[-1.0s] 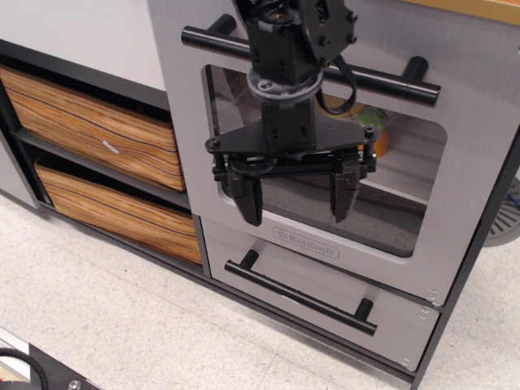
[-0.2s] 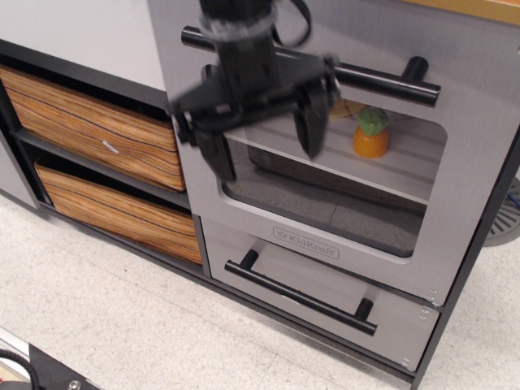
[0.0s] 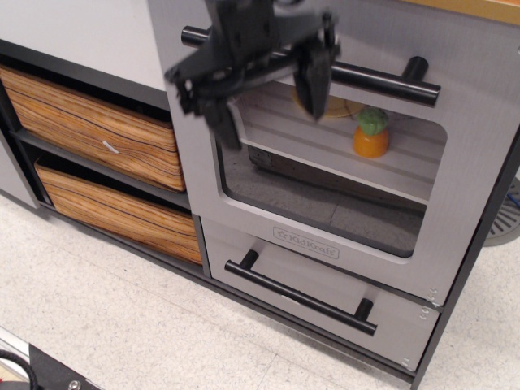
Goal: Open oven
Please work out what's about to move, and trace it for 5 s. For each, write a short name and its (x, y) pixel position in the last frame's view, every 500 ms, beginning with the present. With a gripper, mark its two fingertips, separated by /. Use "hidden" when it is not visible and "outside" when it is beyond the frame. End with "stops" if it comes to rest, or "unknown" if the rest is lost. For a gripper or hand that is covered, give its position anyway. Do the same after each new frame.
gray oven door with window and black handle: (327, 136) (327, 136) (327, 136) (314, 144) (310, 146) (309, 147) (308, 148) (307, 149) (305, 150) (303, 153) (296, 163)
black robot gripper: (236, 150)/(317, 119) (240, 104)/(298, 55) (239, 98)/(285, 47) (225, 119)/(280, 68) (207, 119)/(270, 68) (179, 133)/(253, 85) (112, 196)/(187, 163) (50, 186)/(119, 157) (41, 156)/(102, 124) (42, 130)/(97, 95) (30, 145)/(93, 105)

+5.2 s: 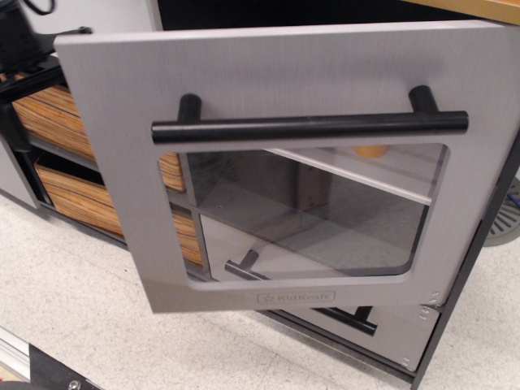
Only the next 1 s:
gray oven door with window and black handle: (292, 167) (305, 221) (312, 254)
black robot gripper: (26, 151)/(91, 109) (75, 209)/(174, 168) (104, 244)/(223, 203)

